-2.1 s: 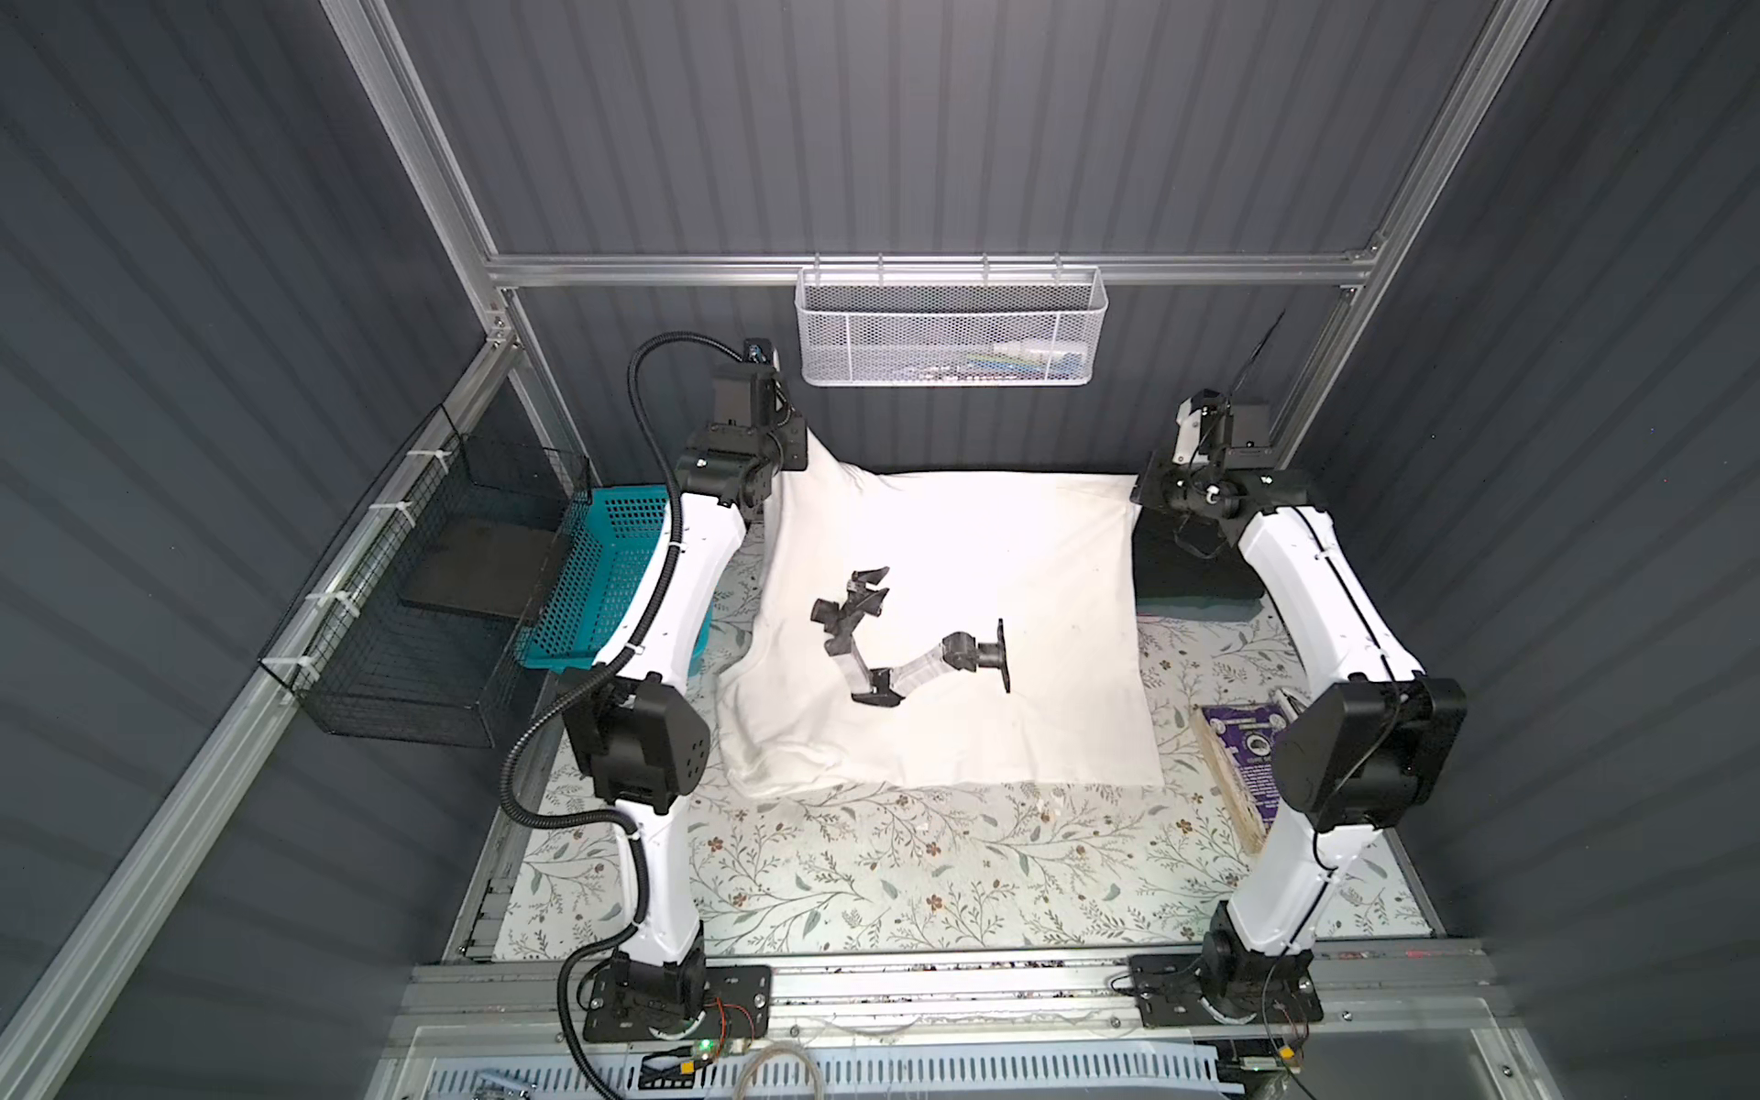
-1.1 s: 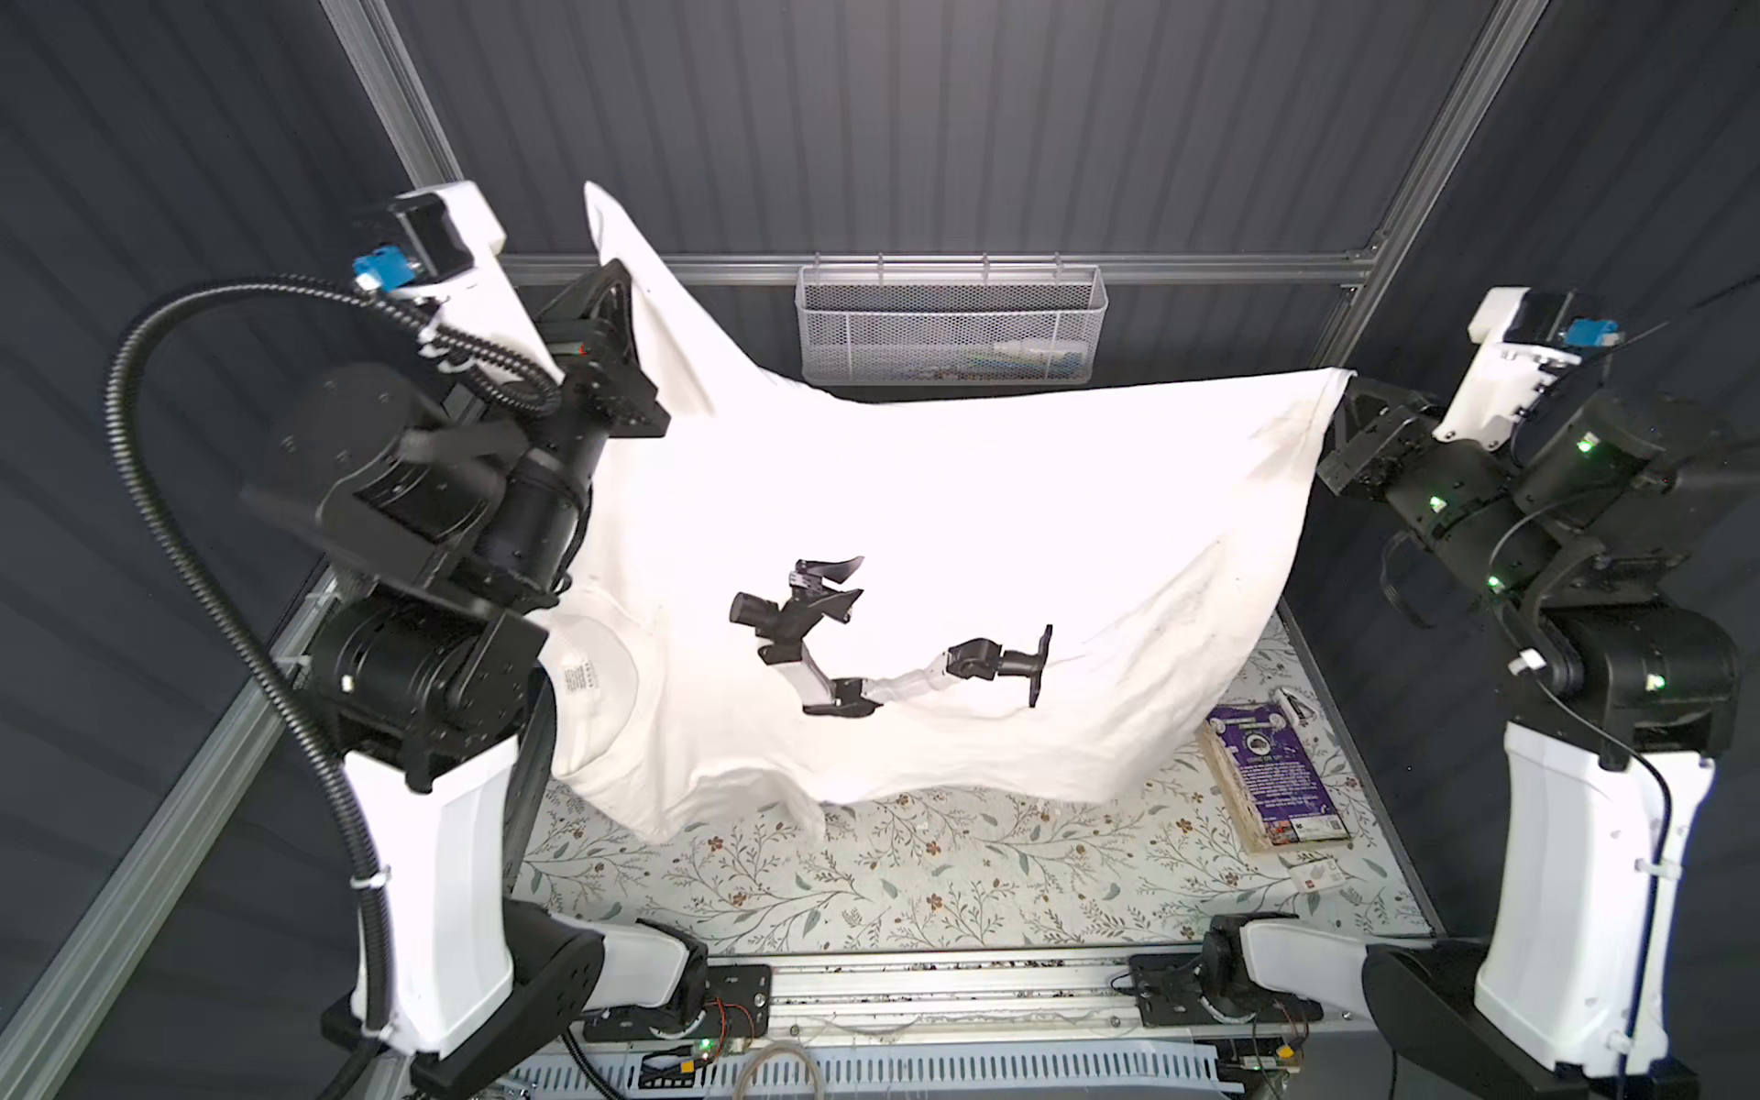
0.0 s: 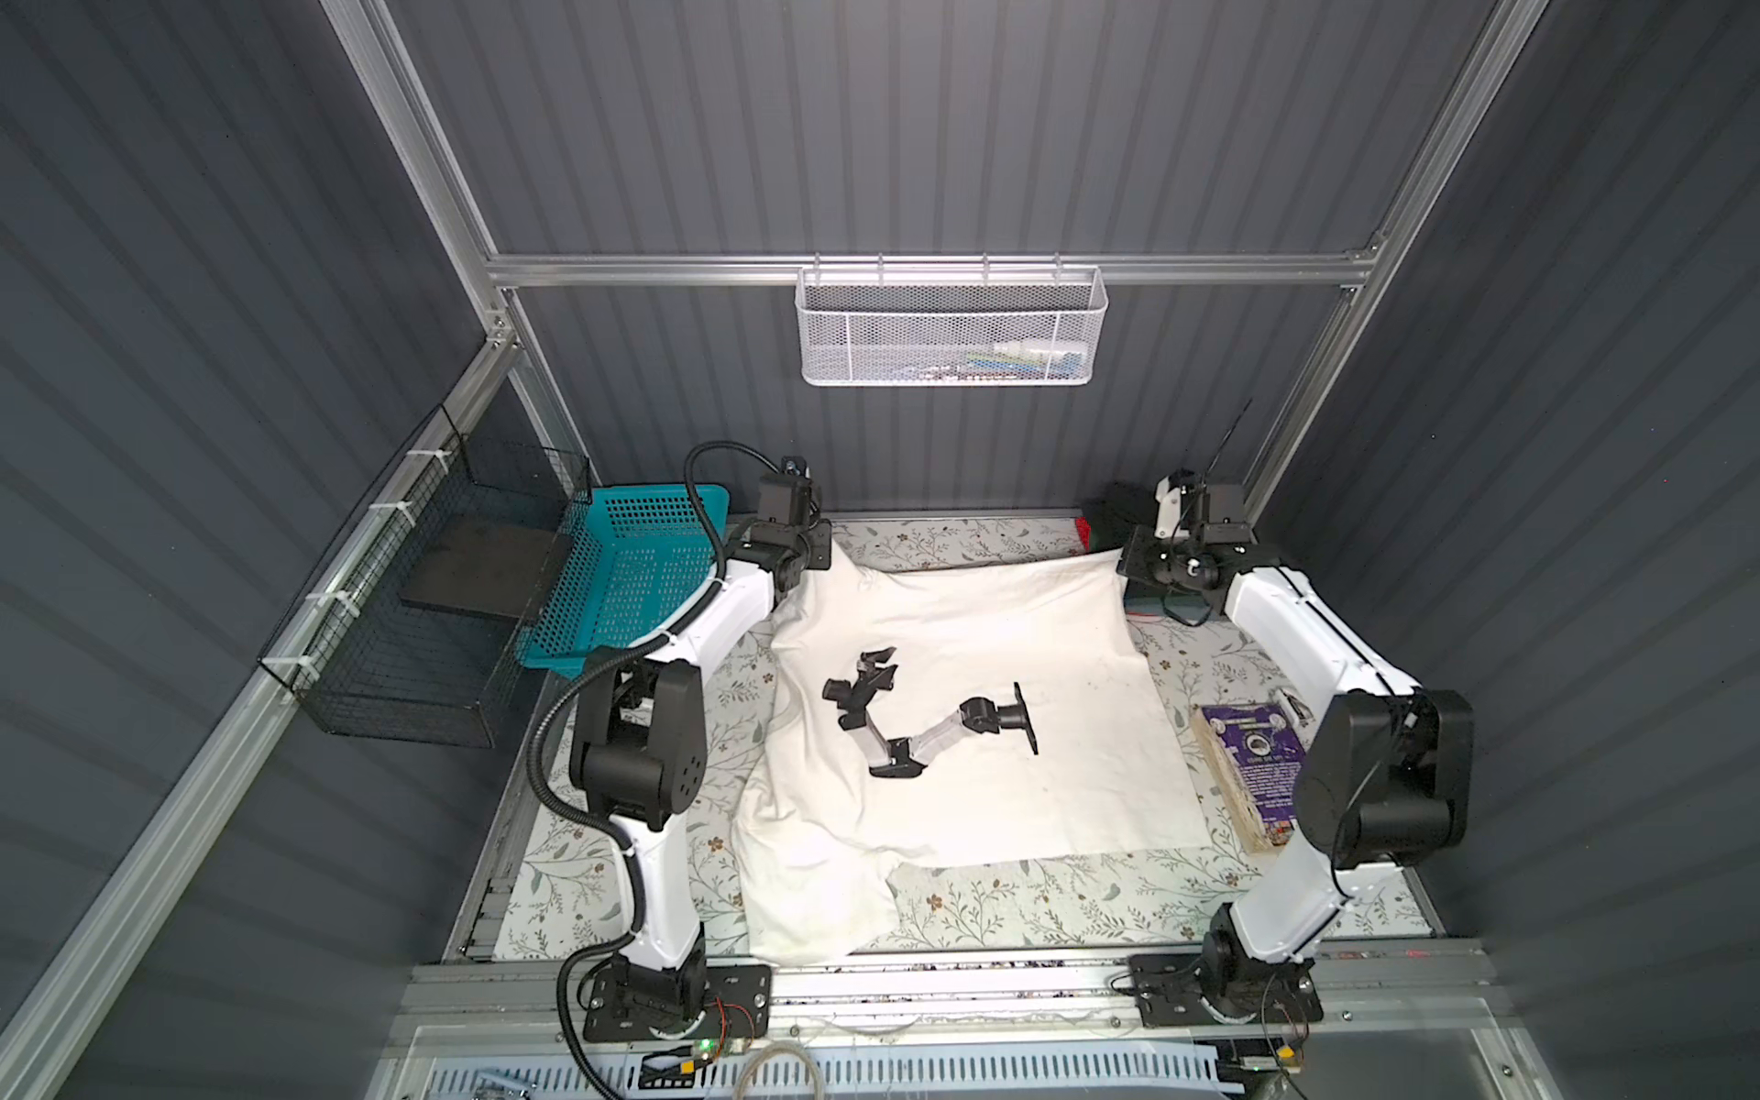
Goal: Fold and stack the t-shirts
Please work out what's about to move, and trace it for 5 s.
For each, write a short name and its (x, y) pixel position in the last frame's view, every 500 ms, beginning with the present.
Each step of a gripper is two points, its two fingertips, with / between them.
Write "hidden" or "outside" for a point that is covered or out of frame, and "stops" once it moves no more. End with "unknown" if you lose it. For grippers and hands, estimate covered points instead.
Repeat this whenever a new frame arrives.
left gripper: (828, 550)/(828, 555) (811, 514)/(811, 520) (844, 547)/(844, 553) (833, 545)/(833, 551) (825, 557)/(825, 562) (817, 577)/(817, 582) (803, 598)/(803, 603) (802, 616)/(802, 621) (805, 637)/(805, 642) (804, 667)/(804, 672) (799, 697)/(800, 702)
right gripper: (1122, 561)/(1122, 566) (1127, 539)/(1127, 544) (1144, 531)/(1144, 536) (1119, 552)/(1119, 558) (1111, 543)/(1111, 549) (1113, 552)/(1113, 557) (1116, 550)/(1116, 556) (1108, 552)/(1108, 557) (1100, 563)/(1100, 568) (1104, 571)/(1104, 576) (1114, 589)/(1114, 595)

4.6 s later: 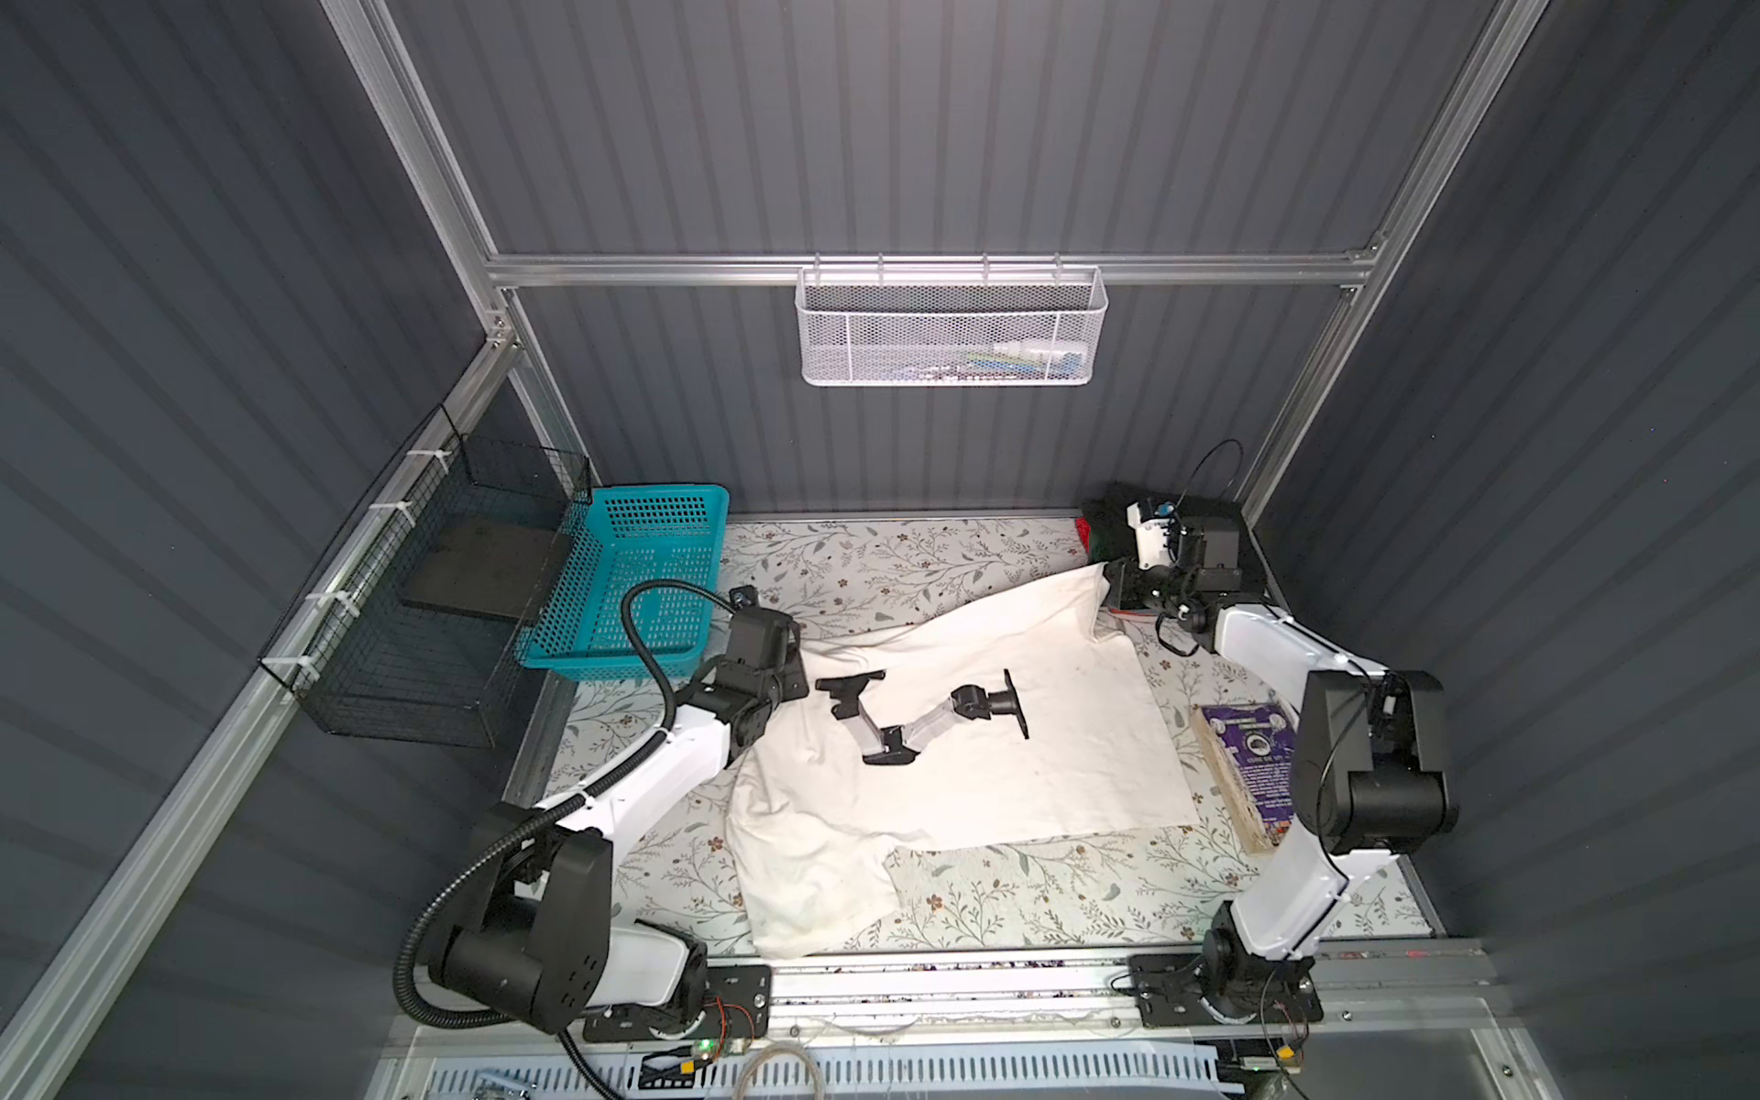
left gripper: (803, 674)/(803, 679) (798, 702)/(799, 708) (798, 702)/(804, 718) (806, 668)/(817, 707) (819, 635)/(830, 677) (842, 612)/(853, 654) (854, 611)/(863, 651) (863, 615)/(869, 653) (866, 617)/(872, 656) (866, 624)/(873, 664) (863, 645)/(865, 675)
right gripper: (1105, 572)/(1105, 577) (1116, 594)/(1116, 599) (1116, 614)/(1121, 628) (1103, 632)/(1119, 665) (1122, 632)/(1149, 659) (1122, 626)/(1154, 658) (1114, 627)/(1147, 660) (1104, 631)/(1137, 664) (1101, 628)/(1134, 659) (1106, 621)/(1136, 648) (1113, 616)/(1135, 635)

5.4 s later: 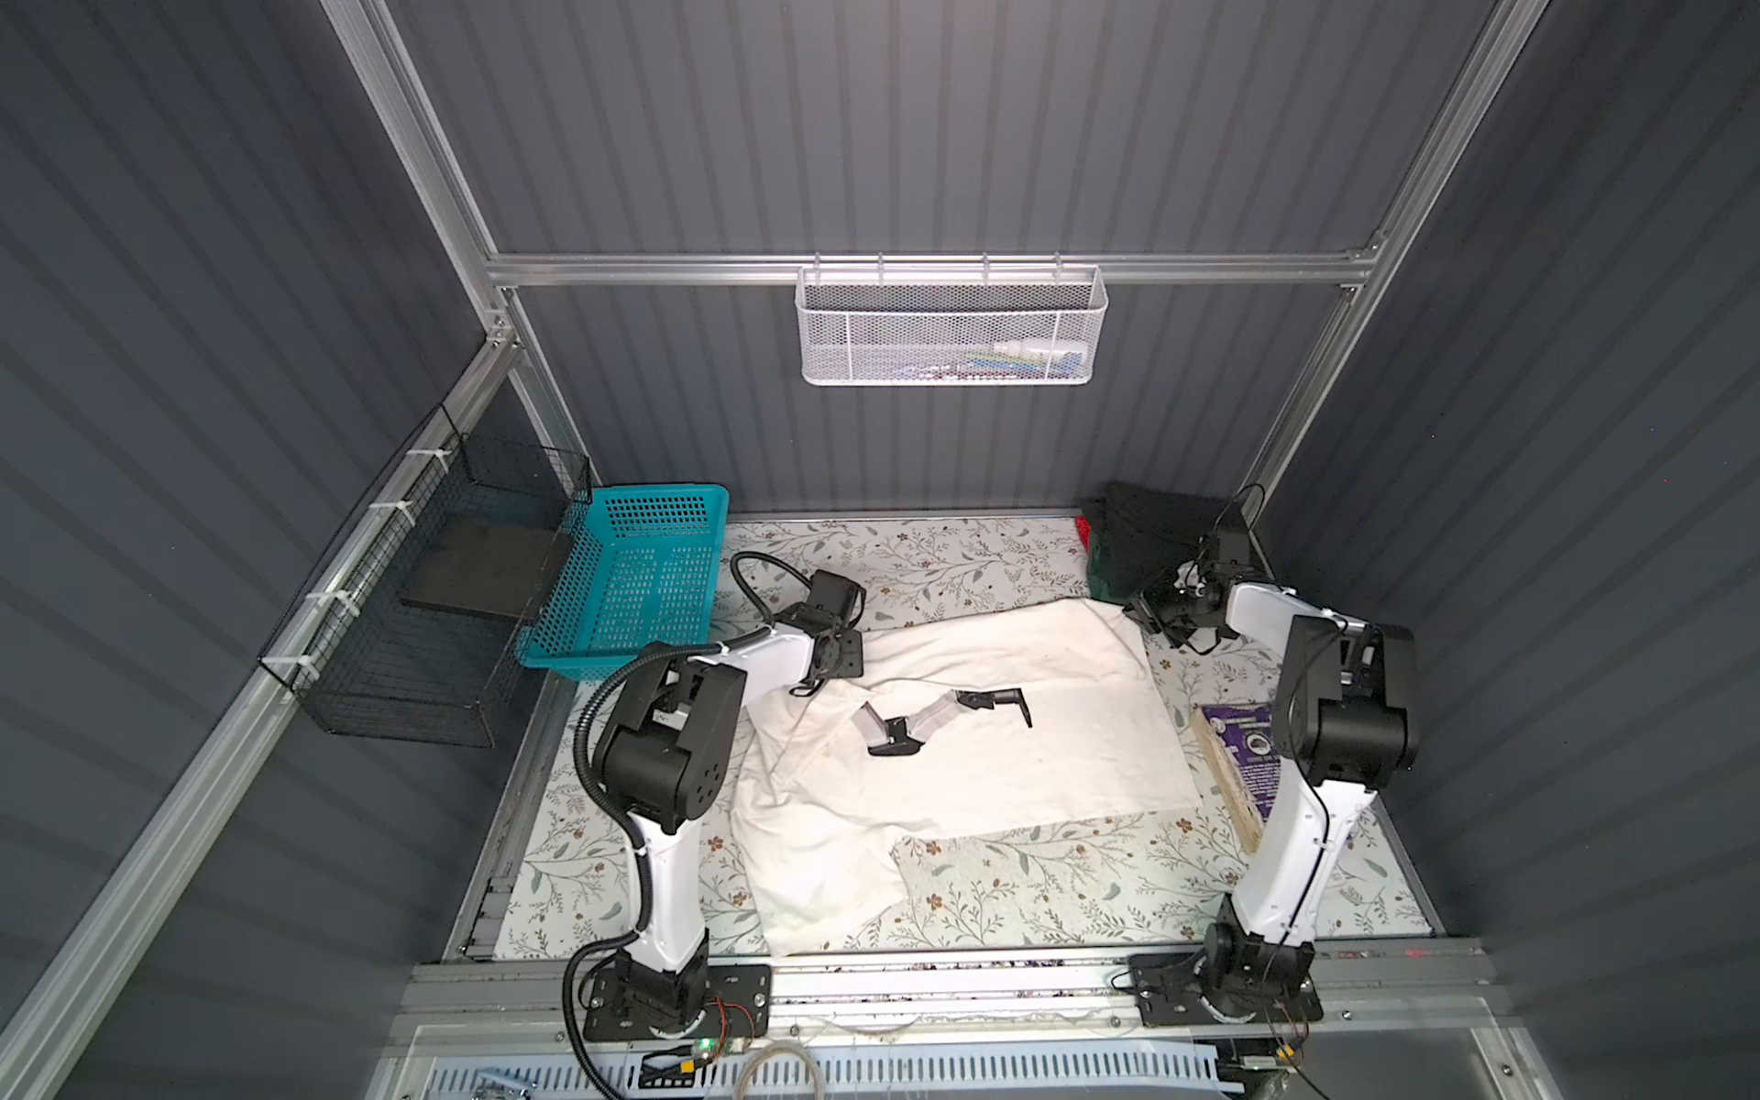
left gripper: (855, 665)/(855, 671) (850, 668)/(850, 674) (849, 660)/(850, 667) (821, 617)/(827, 638) (805, 604)/(811, 627) (800, 618)/(801, 631) (795, 630)/(792, 636) (794, 632)/(792, 638) (791, 629)/(788, 635) (778, 626)/(776, 631) (758, 618)/(755, 623)
right gripper: (1127, 608)/(1133, 613) (1136, 580)/(1139, 586) (1137, 595)/(1157, 620) (1149, 602)/(1172, 627) stops

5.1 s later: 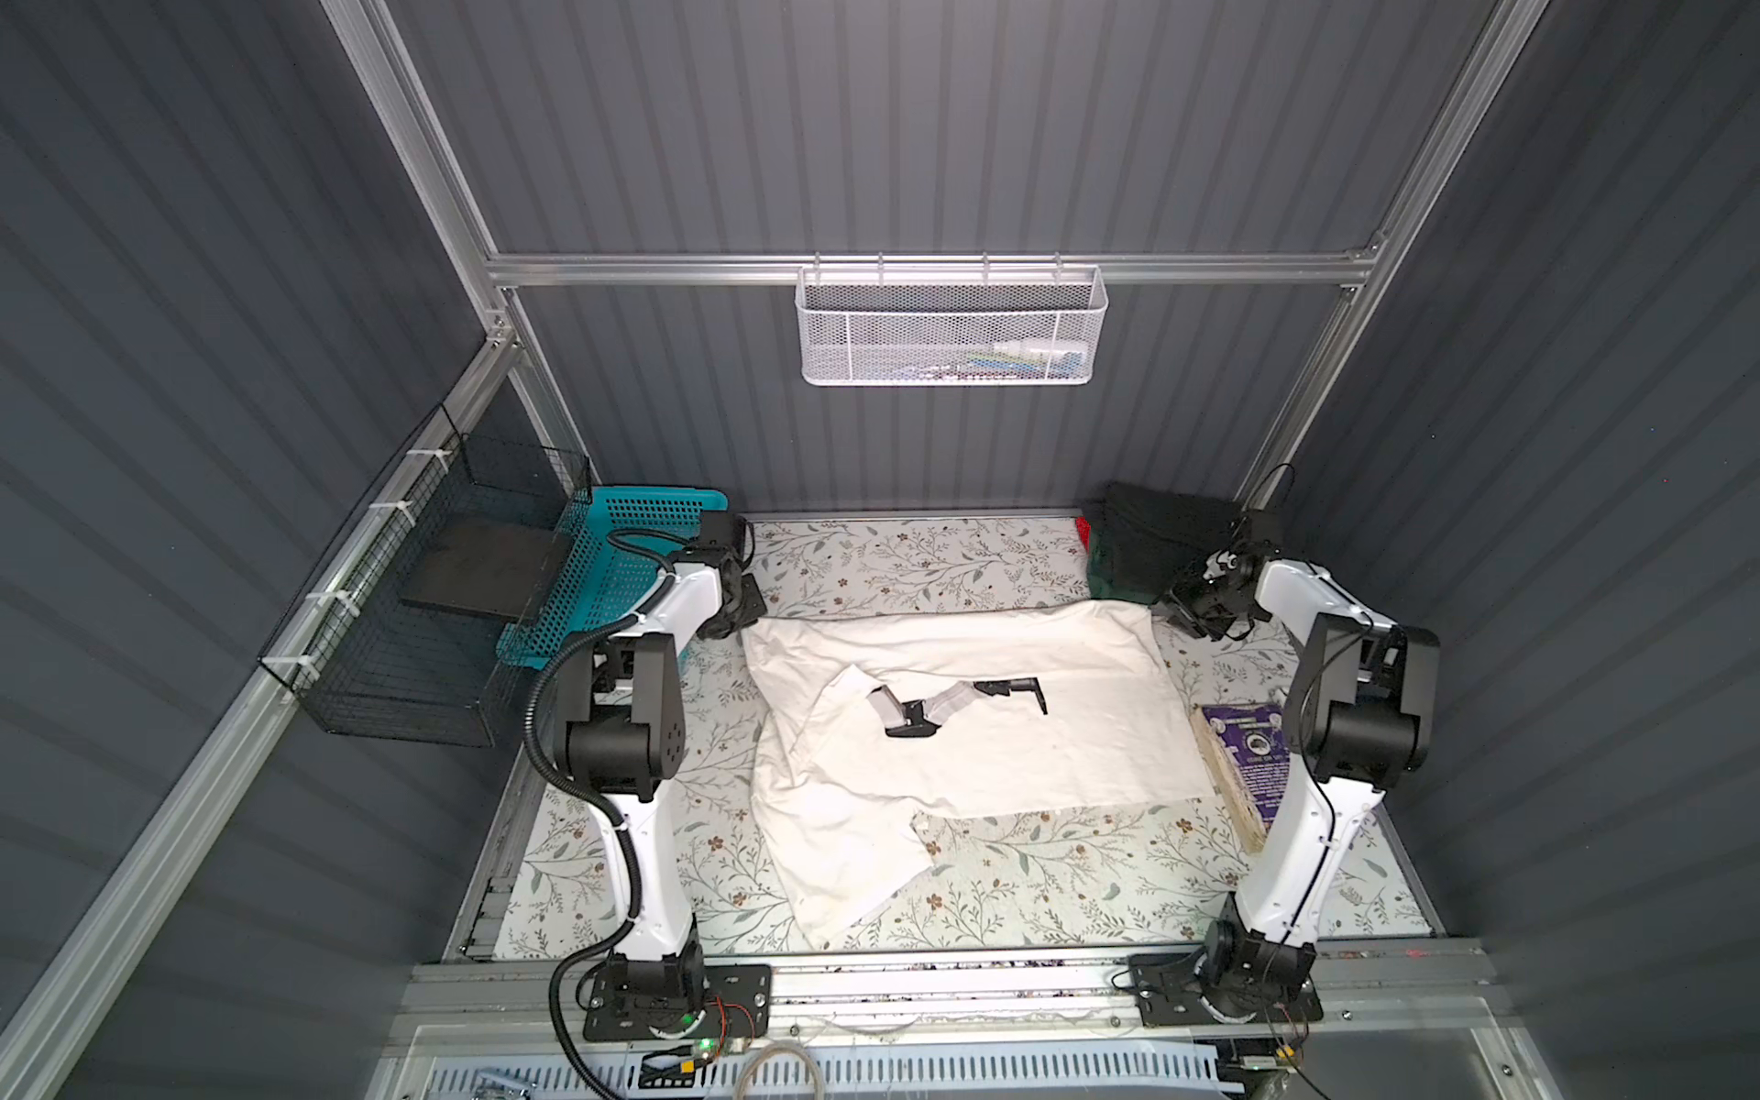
left gripper: (753, 616)/(751, 621) (819, 561)/(828, 597) (935, 583)/(938, 627) (976, 609)/(972, 652) (965, 625)/(958, 663) (962, 642)/(957, 661) stops
right gripper: (1158, 605)/(1183, 632) (1158, 605)/(1183, 632) (1122, 611)/(1149, 638) (1123, 610)/(1145, 629) (1127, 606)/(1138, 617) (1138, 596)/(1143, 602) (1150, 591)/(1160, 604) (1152, 599)/(1172, 622) (1138, 607)/(1163, 632) (1118, 610)/(1145, 635) (1129, 601)/(1148, 618)

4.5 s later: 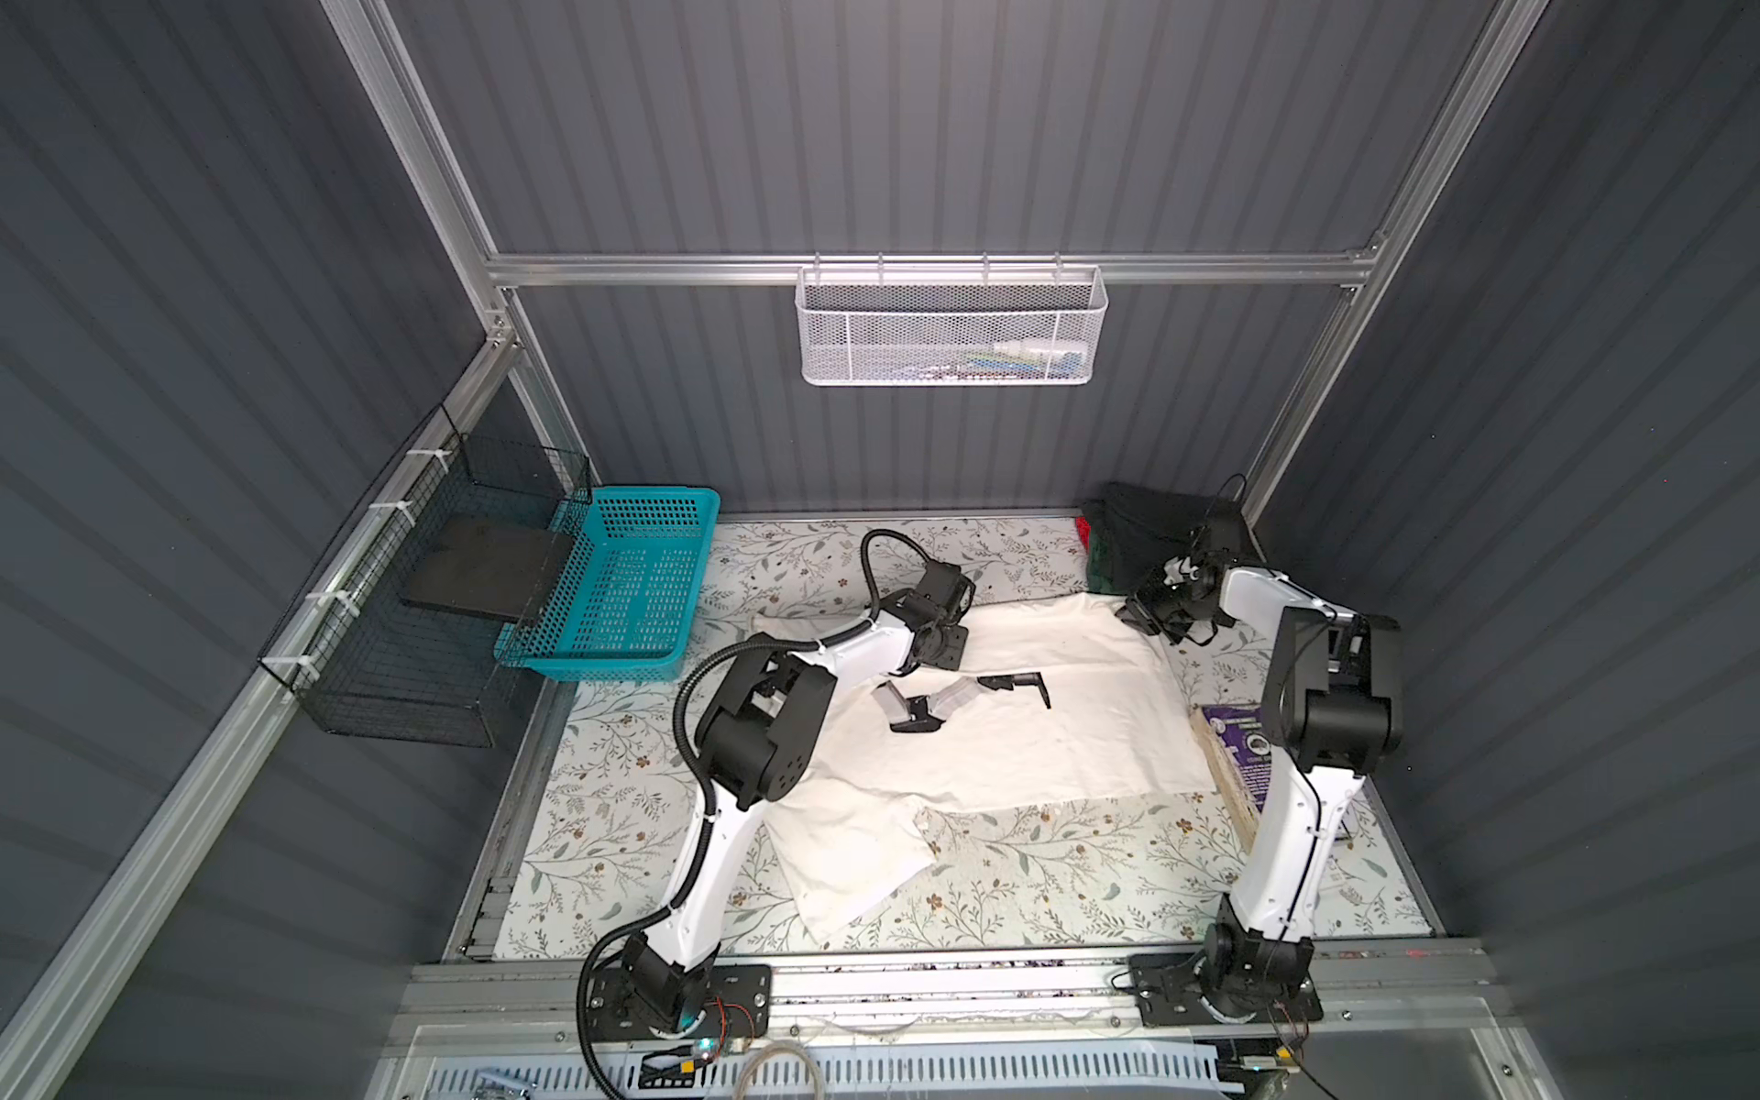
left gripper: (960, 654)/(957, 660) (958, 654)/(956, 660) (957, 654)/(955, 660) (957, 654)/(954, 660) (957, 653)/(954, 658) (957, 643)/(954, 650) (955, 636)/(950, 660) (944, 636)/(937, 676) (892, 664)/(889, 713) (851, 724)/(851, 777) (848, 767)/(848, 819)
right gripper: (1117, 611)/(1144, 635) (1130, 601)/(1148, 616) (1144, 591)/(1152, 598) (1147, 589)/(1152, 595) (1150, 587)/(1155, 593) (1163, 569)/(1170, 576) (1162, 571)/(1181, 594) (1154, 591)/(1186, 627) (1118, 688)/(1161, 722) (1135, 719)/(1180, 752) (1153, 724)/(1190, 756)

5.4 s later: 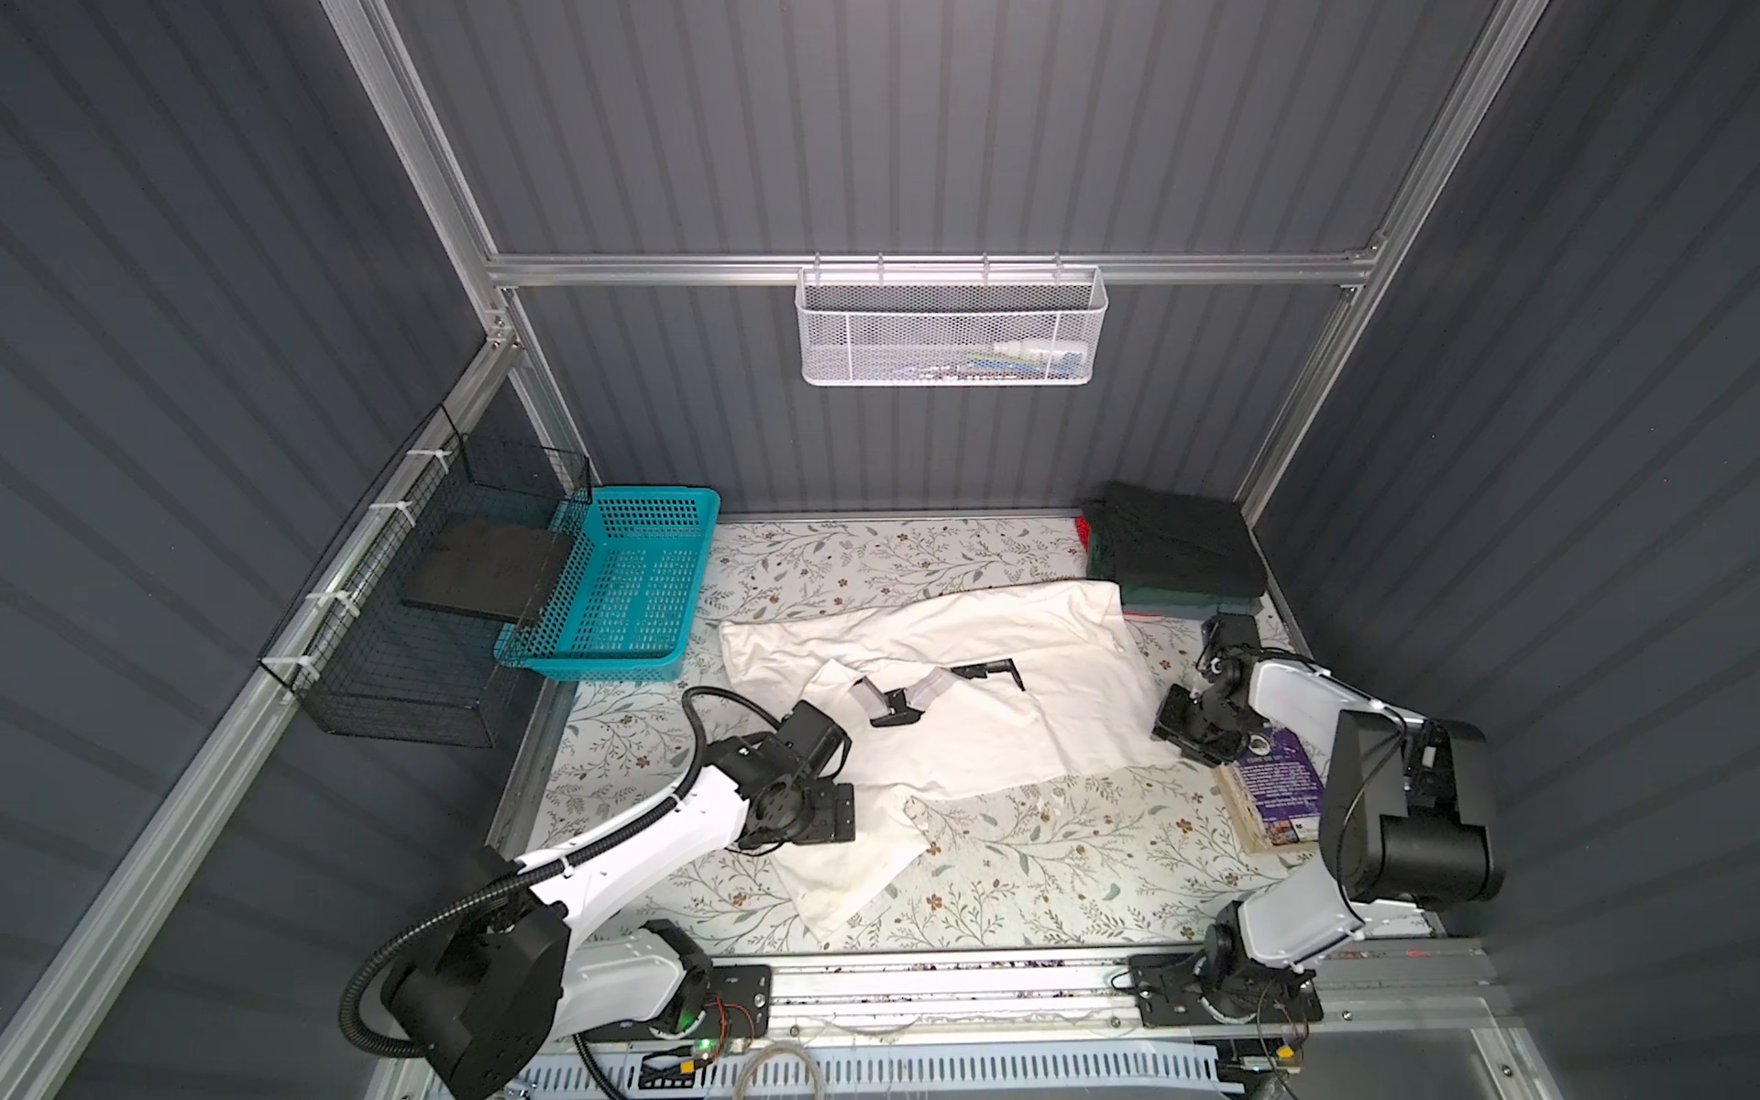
white t-shirt with robot print: (938, 718) (938, 718) (938, 718) (940, 717) (946, 714) (951, 712) (951, 698) (951, 687) stops
left gripper: (853, 786)/(853, 839) (842, 816)/(840, 850) (832, 846)/(827, 862) (822, 837)/(817, 845) (810, 803)/(806, 812) (797, 770)/(795, 778) (811, 711)/(809, 719) (810, 678)/(807, 686) (806, 658)/(803, 667) (807, 645)/(805, 657) (811, 610)/(818, 640)
right gripper: (1155, 729)/(1185, 754) (1154, 729)/(1175, 747) (1153, 729)/(1165, 740) (1154, 727)/(1162, 734) (1159, 728)/(1165, 734) (1163, 729)/(1169, 734) (1145, 694)/(1150, 699) (1135, 650)/(1140, 655) (1131, 641)/(1136, 646) (1132, 639)/(1141, 647) (1126, 628)/(1151, 650)

